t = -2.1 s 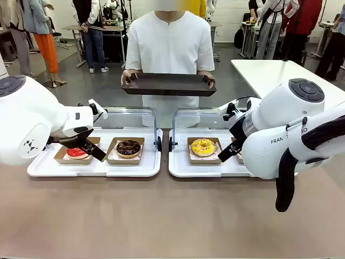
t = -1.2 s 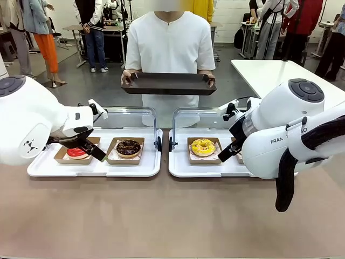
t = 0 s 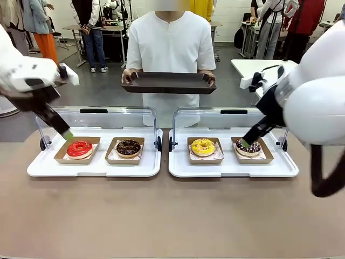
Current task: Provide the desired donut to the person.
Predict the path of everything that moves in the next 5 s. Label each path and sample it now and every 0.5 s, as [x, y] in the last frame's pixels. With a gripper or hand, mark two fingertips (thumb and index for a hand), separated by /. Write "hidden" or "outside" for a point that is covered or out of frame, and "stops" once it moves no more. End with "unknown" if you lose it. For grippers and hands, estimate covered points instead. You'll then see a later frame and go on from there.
black serving tray: [169, 83] [168, 83] [169, 83] [168, 83] [167, 82] [167, 81] [168, 81] [168, 80] [169, 80] [170, 80] [170, 74]
hand on the left: [130, 74]/[128, 81] [130, 74]/[127, 81] [130, 74]/[127, 81] [129, 74]/[127, 81] [129, 73]/[126, 80] [129, 72]/[127, 80] [130, 72]/[127, 79] [131, 71]/[128, 78] [121, 66]/[116, 65] [105, 58]/[98, 45] [71, 68]/[65, 83]
hand on the right: [209, 75]/[211, 84] [208, 75]/[210, 84] [208, 74]/[210, 84] [208, 74]/[210, 84] [207, 73]/[209, 83] [206, 73]/[209, 83] [206, 72]/[209, 83] [207, 72]/[210, 82] [208, 72]/[211, 81] [209, 72]/[212, 81] [208, 67]/[212, 77]
robot's left gripper: [72, 141]/[57, 127] [54, 110]/[39, 96] [55, 113]/[40, 99] [54, 102]/[42, 93] [16, 63]/[29, 61] [0, 58]/[18, 53] outside/[1, 60] outside/[2, 75] outside/[2, 78] stops
robot's right gripper: [263, 132]/[243, 144] [295, 110]/[273, 128] [294, 118]/[273, 136] [304, 109]/[284, 125] [323, 75]/[330, 82] [328, 65]/outside [339, 87]/outside [339, 91]/outside stops

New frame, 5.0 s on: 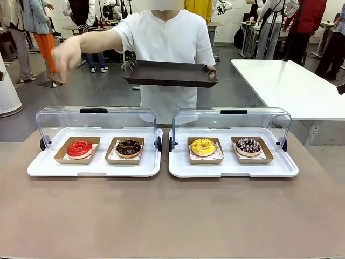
hand on the left: [71, 68]/[65, 83] [73, 88]/[69, 105] [69, 87]/[65, 107] [69, 88]/[66, 107] [72, 88]/[68, 105] [75, 87]/[72, 103] [77, 86]/[74, 103] stops
robot's left gripper: outside/[2, 78] outside/[2, 78] outside/[2, 78] outside/[2, 78] [1, 123]/[19, 108] [31, 156]/[47, 139] [44, 162]/[59, 145] [44, 162]/[59, 145] [45, 166]/[60, 149] [49, 170]/[62, 152] [49, 174]/[61, 156]

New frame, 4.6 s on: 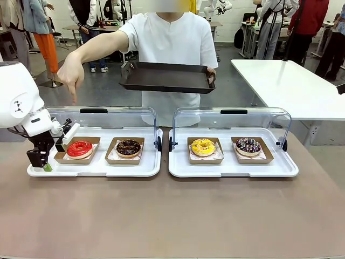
red donut in cardboard box: [78, 150] [78, 150] [78, 150] [78, 150] [78, 150] [74, 150] [61, 144] [35, 121] [36, 99] stops
black serving tray: [167, 78] [167, 77] [168, 77] [169, 77] [169, 80] [168, 82] [167, 81] [165, 81] [164, 81] [161, 88] [161, 99]
hand on the left: [78, 86]/[75, 103] [78, 86]/[75, 103] [78, 86]/[75, 104] [86, 83]/[82, 97] [115, 75]/[113, 81] [131, 72]/[127, 81] [130, 72]/[126, 79] [129, 72]/[124, 79] [126, 72]/[120, 80] [119, 78]/[113, 87] [115, 88]/[109, 98]
hand on the right: [208, 69]/[211, 81] [208, 69]/[211, 81] [208, 69]/[211, 80] [208, 69]/[212, 81] [208, 71]/[212, 82] [207, 73]/[211, 85] [207, 73]/[211, 84] [206, 73]/[210, 84] [205, 74]/[210, 84] [208, 79]/[214, 90] [210, 86]/[215, 100]
robot's left gripper: [49, 170]/[62, 153] [49, 173]/[61, 156] [50, 171]/[61, 154] [57, 165]/[60, 160] [58, 164]/[59, 162] [58, 163]/[58, 163] [38, 152]/[38, 151] outside [0, 107]/[1, 107] stops

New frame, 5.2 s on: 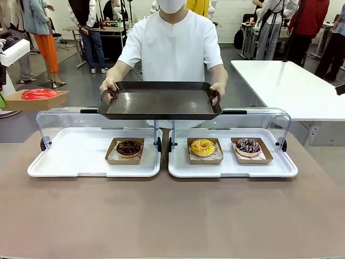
red donut in cardboard box: [36, 99] [36, 99] [43, 69] [102, 66] [128, 88] [128, 90] [128, 92] [127, 93] [125, 94] stops
hand on the left: [115, 90]/[109, 99] [116, 91]/[110, 100] [115, 91]/[109, 101] [114, 90]/[107, 100] [112, 90]/[105, 101] [111, 88]/[104, 99] [111, 86]/[104, 98] [110, 86]/[103, 97] [109, 86]/[103, 96] [108, 86]/[101, 96] [105, 87]/[100, 96]
hand on the right: [210, 88]/[215, 103] [212, 89]/[216, 104] [210, 90]/[213, 104] [210, 89]/[213, 103] [209, 89]/[211, 103] [208, 86]/[210, 100] [208, 84]/[210, 98] [207, 85]/[209, 98] [206, 85]/[209, 99] stops
robot's left gripper: [1, 106]/[1, 106] [1, 106]/[1, 106] [10, 76]/[11, 76] [77, 74]/[77, 74] [107, 93]/[107, 93] [111, 96]/[111, 96] [110, 98]/[110, 98] [105, 102]/[113, 89] [108, 99]/[113, 88] [104, 101]/[113, 85] [85, 99]/[97, 84]

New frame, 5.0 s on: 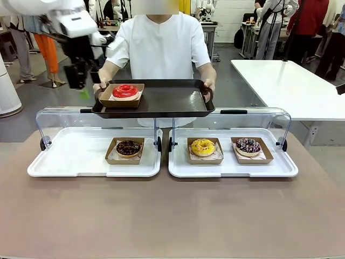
red donut in cardboard box: [123, 95] [122, 96] [128, 88] [134, 80] [140, 84] [143, 83] stops
black serving tray: [154, 99] [153, 100] [156, 92] [159, 84] [163, 87] [167, 86] stops
hand on the left: [105, 87]/[100, 96] [104, 88]/[99, 97] [112, 81]/[106, 89] [119, 74]/[114, 81] [127, 79]/[122, 85] stops
hand on the right: [205, 85]/[206, 99] [204, 86]/[206, 100] [202, 81]/[205, 93] [199, 77]/[204, 85] [202, 79]/[206, 89] [201, 78]/[207, 88] [203, 77]/[209, 88] stops
robot's left gripper: [85, 99]/[97, 84] [36, 107]/[56, 89] [25, 114]/[46, 94] [25, 114]/[47, 94] [23, 113]/[44, 92] outside/[18, 102] [7, 115]/[20, 95] [36, 119]/[44, 103] [15, 118]/[25, 103] [11, 119]/[21, 103] [10, 118]/[20, 103]

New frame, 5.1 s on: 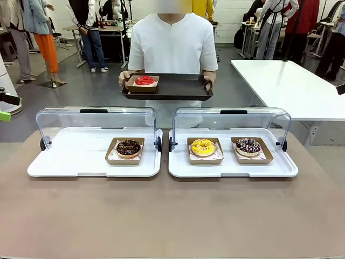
hand on the left: [129, 77]/[125, 84] [116, 67]/[111, 64] [125, 87]/[121, 99] [130, 95]/[127, 112] [129, 94]/[126, 112] [126, 93]/[123, 111] [124, 92]/[122, 110] [124, 91]/[122, 109] [126, 92]/[124, 110] stops
robot's left gripper: [10, 118]/[20, 103] [10, 118]/[20, 103] [10, 118]/[20, 103] [10, 118]/[20, 103] [10, 118]/[20, 103] [13, 115]/[26, 98] [29, 134]/[52, 118] [57, 157]/[76, 141] [73, 159]/[87, 142] [72, 160]/[87, 142] [78, 162]/[93, 145]

